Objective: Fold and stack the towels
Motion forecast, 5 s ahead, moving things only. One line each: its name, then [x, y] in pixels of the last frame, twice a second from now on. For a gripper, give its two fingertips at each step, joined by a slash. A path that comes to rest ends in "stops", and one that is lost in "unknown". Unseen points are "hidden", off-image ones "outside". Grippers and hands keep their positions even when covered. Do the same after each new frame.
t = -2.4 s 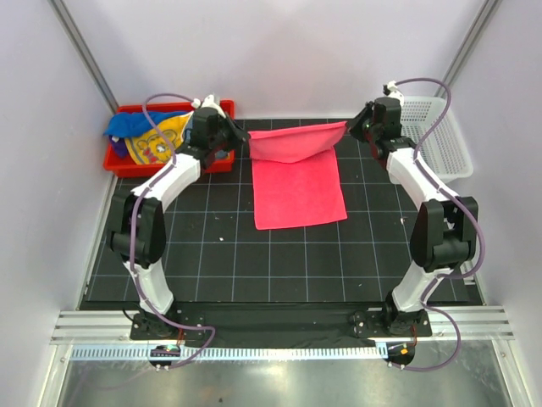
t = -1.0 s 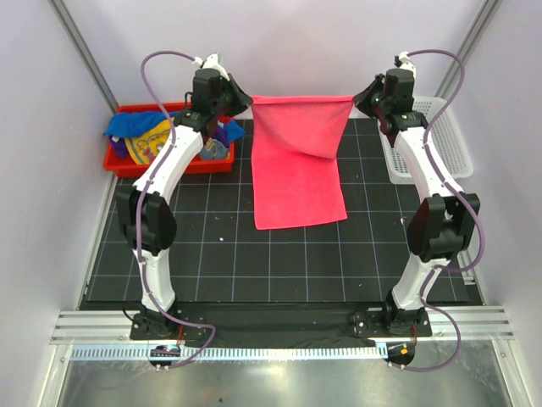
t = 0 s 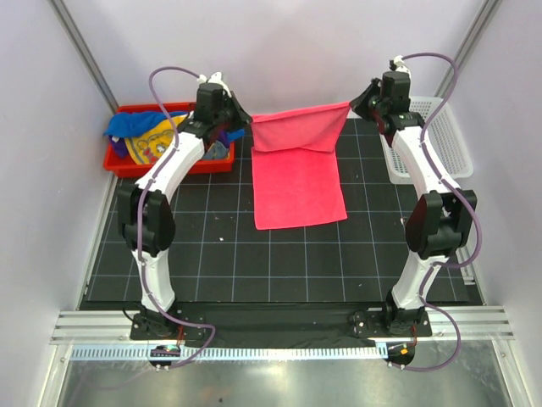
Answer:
pink towel: [299, 165] [299, 171] [299, 176] [299, 180] [300, 185] [299, 187] stops
robot's left gripper: [250, 119]/[250, 119] [249, 129]/[249, 129] [249, 140]/[249, 140] [250, 147]/[250, 147] [252, 164]/[252, 164] [253, 177]/[253, 177] [257, 196]/[257, 196] [258, 214]/[258, 214] [256, 217]/[260, 216] [248, 192]/[259, 188] [244, 157]/[254, 154]
robot's right gripper: [353, 104]/[354, 104] [354, 116]/[354, 116] [353, 130]/[354, 130] [354, 135]/[355, 135] [354, 153]/[354, 153] [352, 171]/[353, 171] [351, 190]/[351, 190] [351, 206]/[351, 206] [350, 216]/[353, 218] [345, 178]/[356, 183] [332, 144]/[341, 150]

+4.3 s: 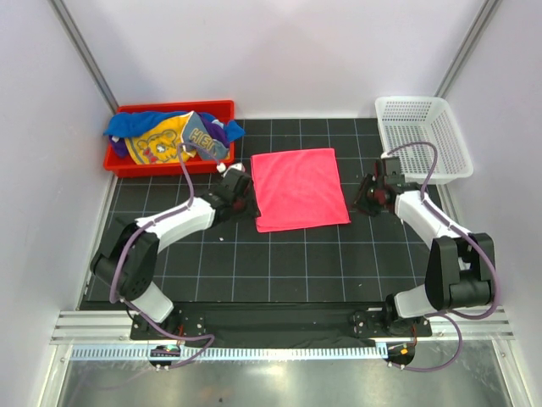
pink towel: [300, 190] [300, 190] [300, 190] [300, 190] [300, 189] [301, 186] [302, 182] [302, 177] [302, 181] [302, 188] [303, 190]
robot's left gripper: [249, 215]/[259, 213] [242, 162]/[253, 159] [249, 156]/[258, 153] [251, 160]/[257, 158] [254, 157]/[255, 156] [258, 153]/[258, 153] [262, 143]/[262, 143] [261, 136]/[261, 136] [259, 152]/[259, 152] [260, 169]/[260, 169] [260, 178]/[260, 178]
robot's right gripper: [349, 206]/[358, 210] [334, 150]/[344, 155] [331, 142]/[340, 147] [327, 151]/[336, 155] [332, 151]/[335, 152] [336, 150]/[337, 151] [341, 148]/[342, 149] [344, 137]/[345, 138] [346, 157]/[347, 157] [347, 173]/[348, 173] [349, 179]/[350, 179]

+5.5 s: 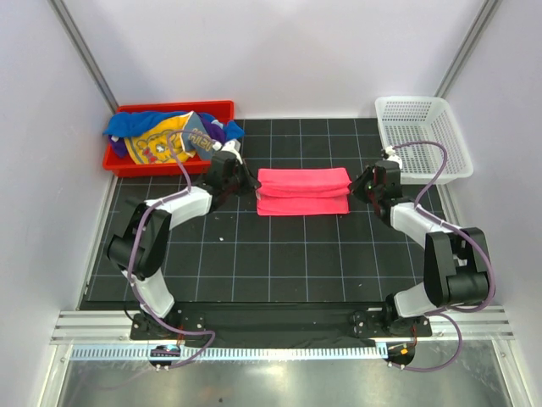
robot's left gripper: [260, 184]/[260, 184] [259, 192]/[259, 192] [255, 203]/[260, 201] [259, 181]/[263, 180] [261, 200]/[264, 198] [252, 194]/[262, 191] [244, 185]/[256, 181] [217, 163]/[230, 156] [206, 176]/[221, 170] [206, 184]/[220, 178] [206, 184]/[221, 179]
robot's right gripper: [351, 186]/[352, 187] [351, 195]/[352, 196] [347, 199]/[355, 203] [344, 186]/[351, 190] [338, 203]/[345, 206] [343, 191]/[352, 195] [310, 177]/[323, 179] [263, 190]/[279, 188] [255, 196]/[272, 194] [259, 195]/[272, 193] [271, 195]/[273, 194]

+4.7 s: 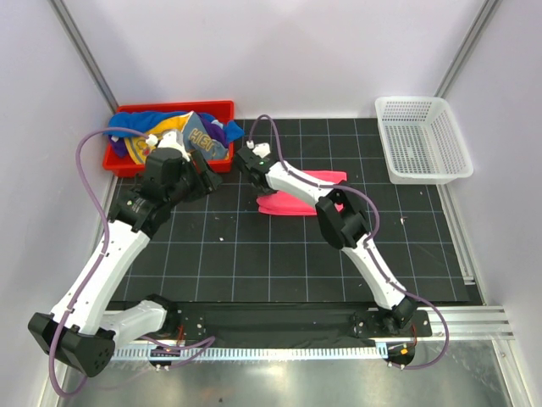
pink towel: [303, 193] [315, 198] [331, 204] [344, 211] [335, 214] [329, 216] [371, 237] [401, 250] [411, 241] [417, 208] [422, 182]
robot's left gripper: [206, 184]/[220, 178] [207, 187]/[222, 182] [210, 187]/[224, 182] [213, 188]/[227, 183] [212, 187]/[226, 182] [207, 181]/[221, 176] [207, 181]/[221, 176] [208, 181]/[222, 176] [207, 189]/[221, 185] [209, 192]/[223, 188] [209, 192]/[223, 189]
robot's right gripper: [266, 194]/[271, 193] [279, 197]/[282, 196] [304, 211]/[306, 211] [318, 224]/[320, 225] [300, 225]/[302, 225] [296, 203]/[298, 205] [355, 205]/[356, 208] [399, 223]/[400, 226] [415, 203]/[416, 205] [425, 171]/[426, 174] [438, 141]/[439, 143]

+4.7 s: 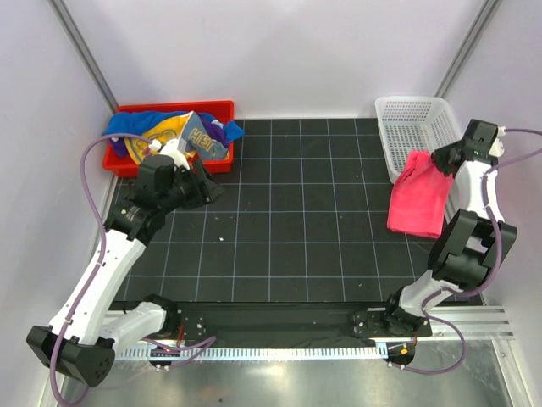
pink towel: [420, 194] [424, 173] [426, 152] [419, 142] [413, 142] stops
robot's left gripper: [209, 192]/[223, 188] [209, 192]/[222, 189] [208, 192]/[221, 188] [208, 192]/[222, 189] [207, 193]/[221, 189] [207, 193]/[221, 189] [206, 186]/[221, 180] [195, 141]/[210, 133] [204, 144]/[215, 137] [207, 142]/[207, 142] [192, 115]/[192, 115]
robot's right gripper: [433, 158]/[434, 160] [435, 131]/[436, 134] [425, 117]/[426, 120] [416, 117]/[417, 119] [409, 112]/[412, 122] [409, 104]/[415, 119] [394, 83]/[400, 101] [318, 143]/[332, 154] [319, 156]/[334, 165] [319, 158]/[332, 166] [316, 159]/[329, 167]

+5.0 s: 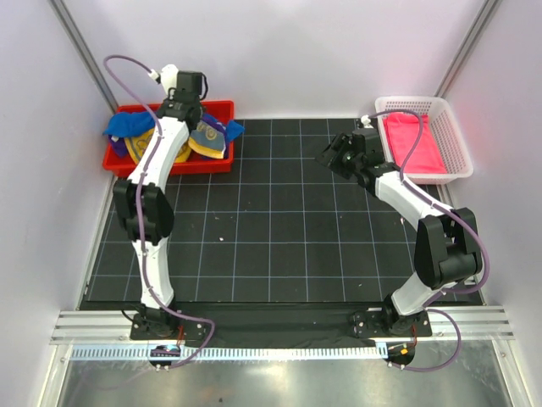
yellow and grey tiger towel: [177, 140] [191, 127] [213, 125] [267, 175] [289, 238] [289, 238] [292, 235] [296, 230] [307, 225] [303, 218] [301, 213]
robot's left gripper: [191, 112]/[191, 112] [188, 88]/[188, 88] [220, 65]/[220, 65] [308, 195]/[308, 195] [289, 216]/[300, 216] [244, 182]/[253, 177] [240, 184]/[249, 179] [238, 182]/[248, 177] [255, 171]/[266, 165] [243, 161]/[253, 154] [241, 155]/[250, 147]
robot's right gripper: [316, 159]/[329, 167] [313, 160]/[326, 167] [316, 153]/[330, 160] [348, 146]/[363, 155] [315, 163]/[332, 168] [289, 183]/[305, 182] [290, 183]/[297, 182] [306, 176]/[306, 176] [321, 139]/[321, 139] [289, 141]/[290, 141] [347, 158]/[348, 158]

